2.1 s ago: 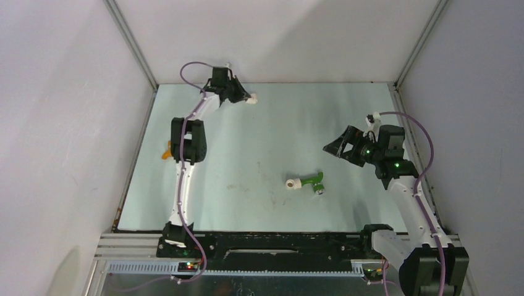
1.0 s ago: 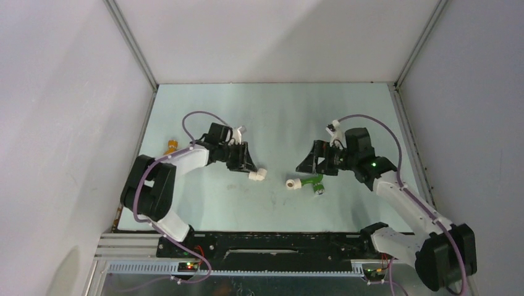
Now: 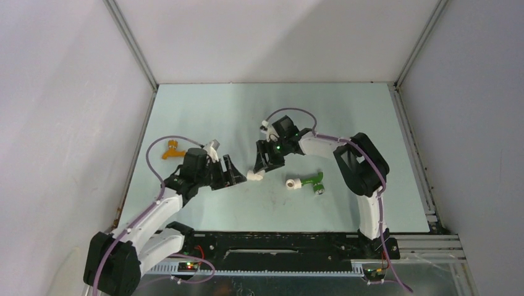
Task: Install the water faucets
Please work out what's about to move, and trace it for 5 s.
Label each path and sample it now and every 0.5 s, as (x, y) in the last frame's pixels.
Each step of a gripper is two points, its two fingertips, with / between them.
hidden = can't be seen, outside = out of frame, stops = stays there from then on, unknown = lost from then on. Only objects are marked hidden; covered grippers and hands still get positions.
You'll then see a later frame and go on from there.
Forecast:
white pipe elbow fitting: (255, 175) (245, 181) (247, 183) (247, 183) (247, 184) (248, 187) (251, 176) (252, 166) (253, 163) (245, 155) (229, 141)
robot's left gripper: (232, 182)/(245, 178) (225, 179)/(240, 174) (231, 191)/(242, 183) (237, 191)/(242, 184) (238, 189)/(243, 184) (238, 188)/(244, 182) (236, 169)/(245, 165) (253, 167)/(256, 166) (253, 163)/(255, 162) (253, 161)/(254, 161) (223, 142)/(228, 139)
robot's right gripper: (255, 171)/(264, 170) (244, 200)/(253, 199) (252, 176)/(261, 176) (244, 166)/(251, 166) (246, 175)/(249, 175) (248, 181)/(248, 181) (253, 166)/(253, 166) (253, 158)/(253, 158) (254, 155)/(254, 155) (255, 153)/(256, 153) (275, 154)/(288, 152)

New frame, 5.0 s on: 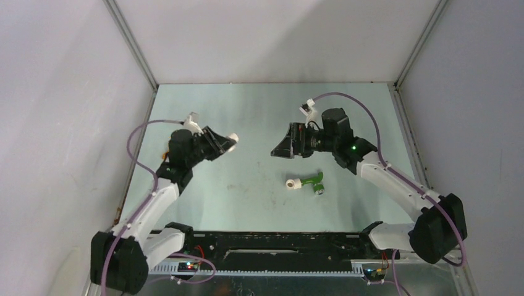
white pipe elbow fitting: (232, 141) (206, 139) (180, 137) (160, 136) (168, 141) (179, 145) (213, 148) (247, 157) (230, 165) (222, 172) (229, 183)
orange faucet: (174, 151) (174, 151) (174, 151) (174, 151) (179, 151) (188, 152) (220, 158) (255, 170) stops
robot's left gripper: (229, 144)/(233, 141) (171, 135)/(176, 130) (154, 147)/(159, 143) (157, 139)/(161, 135) (163, 146)/(167, 141) (178, 153)/(182, 148) (217, 152)/(222, 147) (246, 153)/(252, 151) (226, 177)/(232, 174) (216, 168)/(221, 164) (227, 184)/(232, 180)
robot's right gripper: (272, 153)/(285, 151) (287, 168)/(301, 168) (288, 173)/(302, 173) (291, 172)/(304, 172) (299, 168)/(311, 169) (305, 166)/(316, 168) (305, 167)/(316, 168) (290, 171)/(302, 173) (259, 171)/(270, 171) (235, 189)/(246, 186) (251, 151)/(264, 150)

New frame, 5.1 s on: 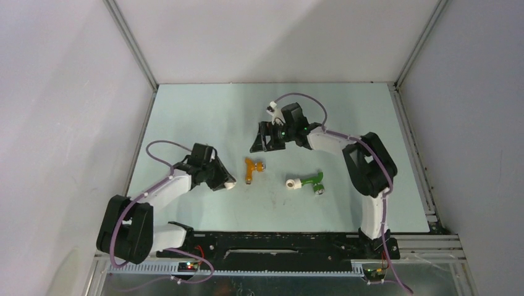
white pipe elbow fitting: (229, 184) (241, 185) (235, 180) (233, 193) (234, 193) (228, 196) (235, 202) (237, 200) (237, 198) stops
orange faucet: (253, 169) (257, 173) (261, 188) (258, 191) (256, 191) (256, 191) (256, 191) (257, 189) stops
robot's left gripper: (229, 184)/(234, 181) (241, 185)/(246, 181) (235, 180)/(240, 177) (232, 194)/(238, 191) (234, 193)/(240, 190) (227, 198)/(234, 196) (234, 203)/(240, 200) (237, 200)/(243, 198) (236, 199)/(241, 196) stops
robot's right gripper: (251, 151)/(264, 150) (251, 165)/(259, 166) (259, 181)/(267, 182) (258, 185)/(266, 186) (254, 184)/(261, 186) (254, 184)/(262, 186) (253, 184)/(260, 186) (253, 185)/(257, 188) (249, 188)/(258, 189) (253, 193)/(260, 190) (250, 189)/(258, 185)

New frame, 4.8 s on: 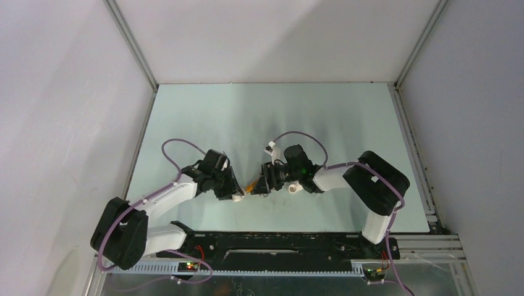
white pipe elbow fitting: (237, 196) (240, 195) (240, 194) (242, 187) (243, 174) (245, 169) (246, 169) (248, 169) (249, 169) stops
orange faucet: (258, 188) (261, 190) (262, 191) (269, 184) (281, 172) (287, 167) (287, 168) (288, 169) stops
robot's left gripper: (236, 196)/(242, 194) (239, 194)/(245, 192) (239, 194)/(245, 192) (239, 194)/(245, 191) (235, 179)/(241, 178) (251, 168)/(254, 172) (257, 174)/(258, 182) (259, 180)/(259, 188) stops
robot's right gripper: (251, 191)/(258, 188) (251, 189)/(258, 186) (252, 190)/(259, 186) (255, 190)/(258, 189) (266, 172)/(268, 169) (297, 171)/(299, 168) (289, 187)/(289, 183) (281, 181)/(282, 177) (279, 184)/(279, 180) stops

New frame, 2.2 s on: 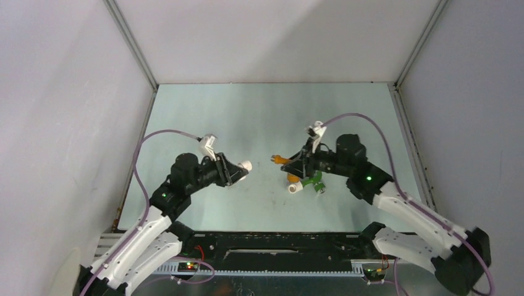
white pipe elbow fitting: (244, 168) (245, 169) (247, 169) (248, 169) (250, 170) (251, 170) (253, 170) (254, 170) (256, 171) stops
orange faucet: (287, 167) (287, 168) (287, 169) (288, 170) (288, 171) (289, 172) (289, 173) (289, 174) stops
robot's left gripper: (242, 170)/(247, 170) (255, 171)/(257, 177) (259, 178)/(258, 185) (258, 180)/(258, 187) (258, 179)/(258, 187) (258, 181)/(258, 188) (258, 179)/(258, 187) (259, 173)/(259, 183) (257, 168)/(258, 178) (255, 163)/(256, 172) (256, 163)/(256, 171)
robot's right gripper: (282, 165)/(285, 162) (296, 179)/(297, 175) (284, 185)/(284, 181) (280, 183)/(280, 179) (278, 185)/(278, 180) (277, 187)/(277, 183) (276, 187)/(277, 184) (277, 183)/(276, 181) (276, 179)/(276, 178) (274, 177)/(274, 176) (275, 175)/(275, 175)

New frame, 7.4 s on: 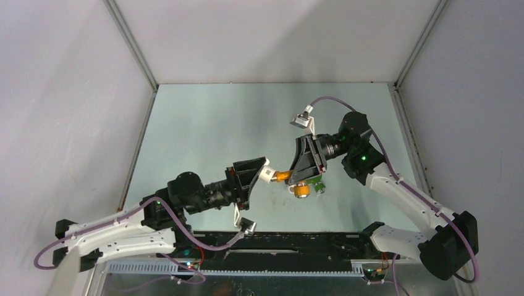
white pipe elbow fitting: (266, 173) (265, 172) (264, 172) (264, 172) (263, 169) (259, 171) (249, 180) (246, 182) (247, 181) stops
orange faucet: (292, 182) (291, 178) (291, 175) (290, 171) (292, 170) (292, 172) (290, 179) (288, 182) (285, 182) (283, 182) (280, 182)
robot's left gripper: (269, 162)/(268, 166) (269, 172)/(269, 180) (267, 178)/(270, 187) (264, 172)/(268, 179) (263, 166)/(268, 173) (260, 165)/(263, 173) (247, 176)/(249, 185) (247, 185)/(247, 195) (251, 180)/(251, 189) (252, 175)/(253, 184) (253, 173)/(254, 182)
robot's right gripper: (286, 181)/(284, 181) (288, 171)/(287, 170) (286, 171)/(287, 169) (281, 168)/(283, 166) (279, 167)/(281, 166) (292, 170)/(293, 167) (292, 177)/(292, 171) (274, 185)/(275, 179) (272, 179)/(274, 172) stops

